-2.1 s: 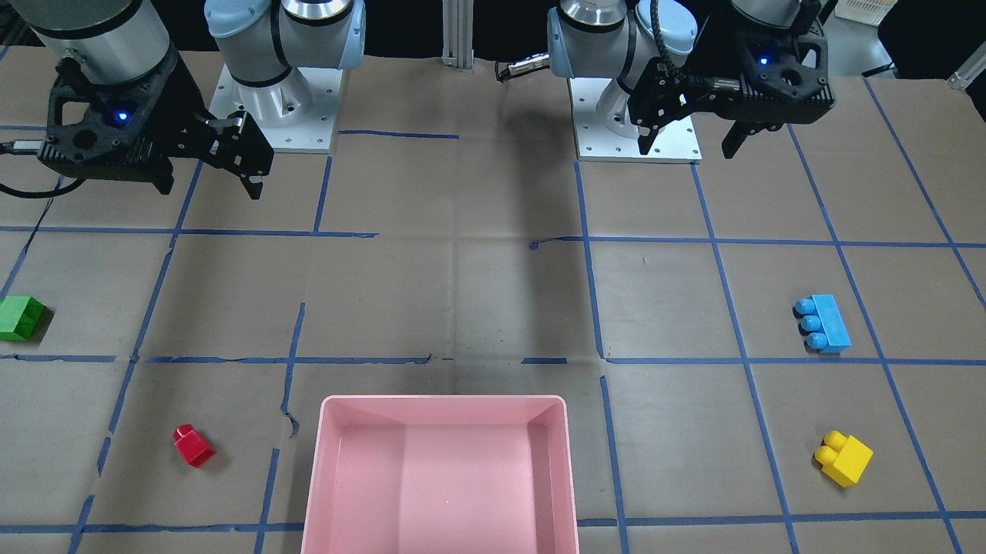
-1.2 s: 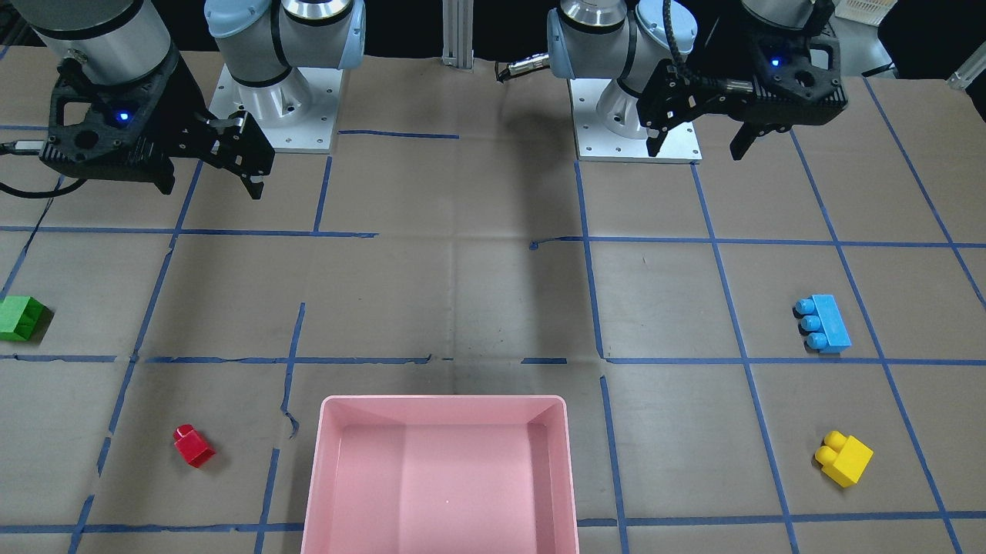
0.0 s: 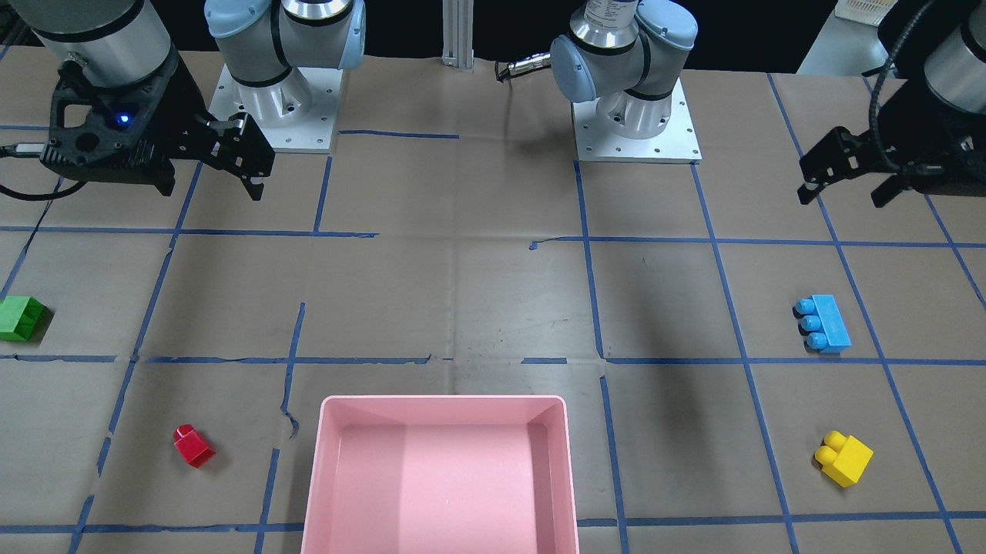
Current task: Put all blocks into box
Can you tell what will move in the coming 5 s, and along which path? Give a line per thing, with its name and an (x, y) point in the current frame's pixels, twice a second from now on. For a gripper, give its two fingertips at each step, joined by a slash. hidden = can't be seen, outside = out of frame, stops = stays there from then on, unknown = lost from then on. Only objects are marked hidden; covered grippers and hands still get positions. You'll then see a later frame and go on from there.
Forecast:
blue block: (823, 323) (823, 323) (823, 323) (823, 323) (823, 323) (833, 329) (836, 338) (786, 353) (671, 386) (588, 429) (508, 470)
robot's left gripper: (869, 207)/(802, 204) (880, 273)/(821, 265) (865, 307)/(813, 298) (856, 332)/(807, 321) (844, 338)/(795, 329) (841, 337)/(808, 331) (849, 341)/(814, 333) (800, 358)/(761, 340) (694, 390)/(653, 364) (596, 428)/(556, 399) (530, 477)/(495, 444)
robot's right gripper: (256, 195)/(174, 191) (209, 203)/(126, 202) (71, 205)/outside outside outside outside (32, 326)/outside (35, 325)/outside (32, 323)/outside (1, 335)/outside outside

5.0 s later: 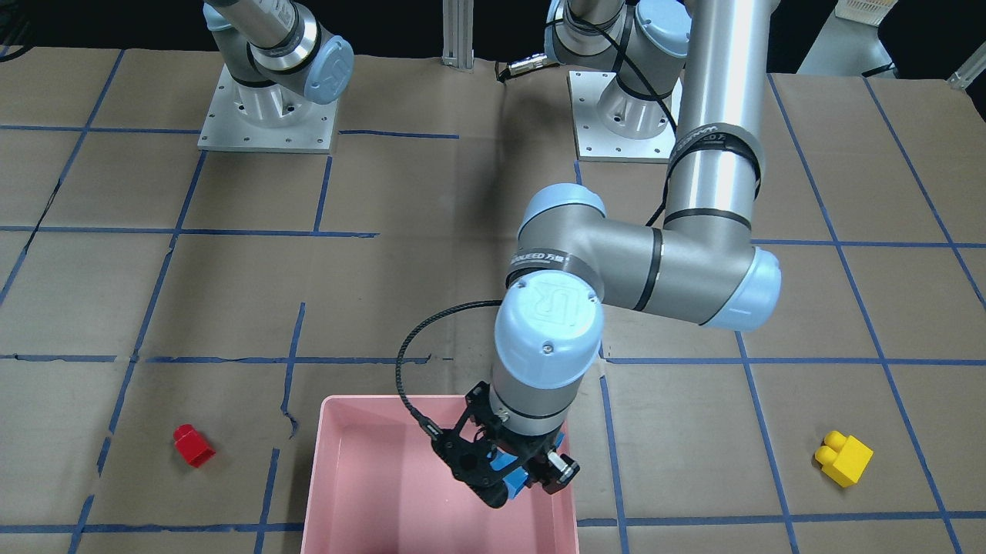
blue block: (508, 469) (497, 476) (487, 482) (476, 489) stops
green block: hidden hidden hidden (317, 432) (364, 488) (368, 498) stops
yellow block: (843, 459) (843, 459) (843, 459) (843, 459) (843, 459) (843, 459) (843, 459) (839, 459) (810, 460) (750, 465) (644, 476)
robot's left gripper: (532, 475)/(496, 443) (514, 497)/(466, 451) (619, 494)/(553, 448) (763, 454)/(692, 425) (862, 443)/(792, 417) (892, 455)/(832, 421) (879, 467)/(826, 431) (861, 467)/(824, 441) (844, 467)/(806, 442) (780, 463)/(736, 442) (660, 471)/(613, 460)
robot's right gripper: outside outside (137, 381)/(77, 381) (329, 410)/(275, 411) (393, 474)/(345, 475) (406, 479)/(335, 480) (383, 431)/(304, 432) (268, 424)/(181, 434) (190, 417)/(111, 449) (205, 421)/(140, 459) (225, 413)/(167, 449)

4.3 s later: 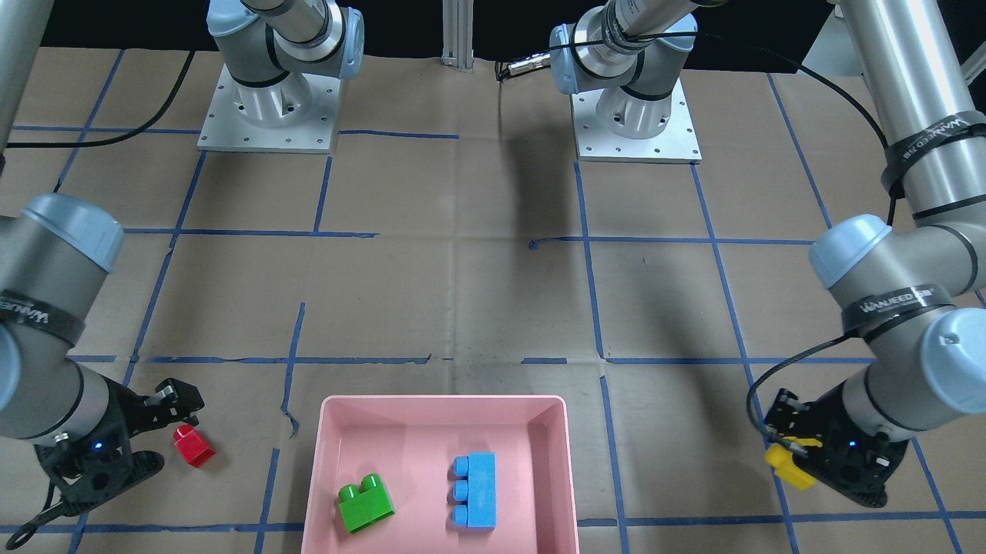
yellow block: (793, 460) (688, 471) (582, 482) (476, 493) (466, 493) stops
red block: (193, 446) (193, 446) (193, 446) (193, 446) (176, 458) (157, 471) (222, 481) (368, 489) hidden hidden hidden
robot's left gripper: (812, 463)/(771, 439) (719, 467)/(672, 452) (569, 483)/(523, 473) (509, 490)/(450, 475) (582, 458)/(510, 445) (672, 396)/(597, 392) (701, 364)/(626, 362) (730, 322)/(651, 320) (741, 245)/(658, 242) (728, 215)/(647, 210) (725, 200)/(644, 194)
robot's right gripper: (193, 420)/(122, 458) (220, 416)/(159, 452) (227, 417)/(175, 448) (210, 434)/(179, 452) (193, 447)/(169, 461) (151, 463)/(120, 474) (245, 461)/(214, 462) (400, 474)/(374, 470) (426, 482)/(382, 476) (432, 472)/(363, 463) (429, 460)/(360, 457)

